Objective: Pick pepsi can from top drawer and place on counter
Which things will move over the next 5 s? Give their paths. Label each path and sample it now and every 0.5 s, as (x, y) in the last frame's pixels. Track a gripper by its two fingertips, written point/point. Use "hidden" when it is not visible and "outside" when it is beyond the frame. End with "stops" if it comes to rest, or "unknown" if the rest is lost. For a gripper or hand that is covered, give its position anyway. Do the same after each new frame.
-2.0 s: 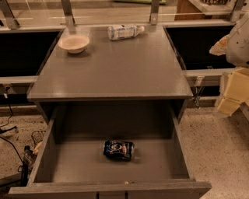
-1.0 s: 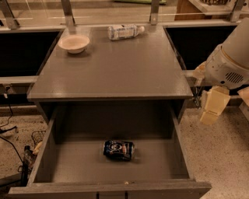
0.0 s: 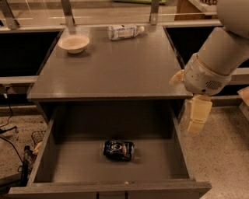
robot gripper: (192, 133)/(170, 82) (187, 135)/(165, 85) (184, 134)/(165, 84) (182, 139)/(165, 88) (180, 144)/(164, 92) (176, 147)/(164, 95) (170, 146)/(162, 95) (167, 147)/(159, 97) (160, 152)/(150, 102) (156, 154)/(146, 105) (153, 156)/(143, 107)

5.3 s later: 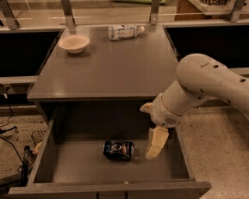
robot gripper: (150, 157)/(140, 109) (148, 158)/(139, 111) (144, 158)/(135, 112) (140, 160)/(131, 116) (139, 161)/(129, 117) (136, 165)/(127, 122) (129, 167)/(123, 124) (127, 168)/(121, 124) (121, 171)/(118, 124) (121, 170)/(118, 124) (120, 169)/(118, 125)

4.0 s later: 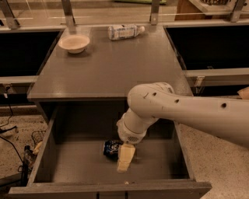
robot gripper: (121, 171)/(118, 124) (121, 170)/(118, 124) (120, 169)/(118, 125) (120, 169)/(117, 126) (119, 169)/(117, 128) (119, 169)/(117, 131) (118, 167)/(116, 134) (118, 161)/(116, 140) (117, 159)/(116, 143) stops

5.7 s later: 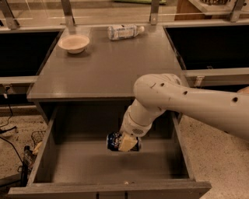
blue pepsi can: (124, 142) (133, 131) (137, 125) (140, 114) (144, 112) (151, 114) (149, 109) (148, 100) (146, 93) (144, 75) (140, 70)
robot gripper: (123, 150)/(121, 134) (131, 139)/(129, 123) (135, 133)/(133, 117) (138, 122)/(137, 106) (142, 120)/(140, 103) (149, 123)/(147, 105) (147, 118)/(145, 100) (146, 109)/(143, 91) (144, 102)/(142, 84) (142, 82)/(141, 66) (139, 77)/(137, 61)

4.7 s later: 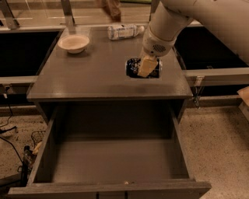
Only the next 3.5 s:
blue pepsi can: (144, 68) (139, 71) (134, 73) (131, 75) (131, 75) (131, 76) stops
robot gripper: (142, 76)/(140, 59) (137, 78)/(136, 62) (133, 80)/(131, 64) (130, 81)/(128, 67) (130, 82)/(128, 67) (130, 84)/(129, 65) (131, 88)/(130, 59) (131, 92)/(131, 56)

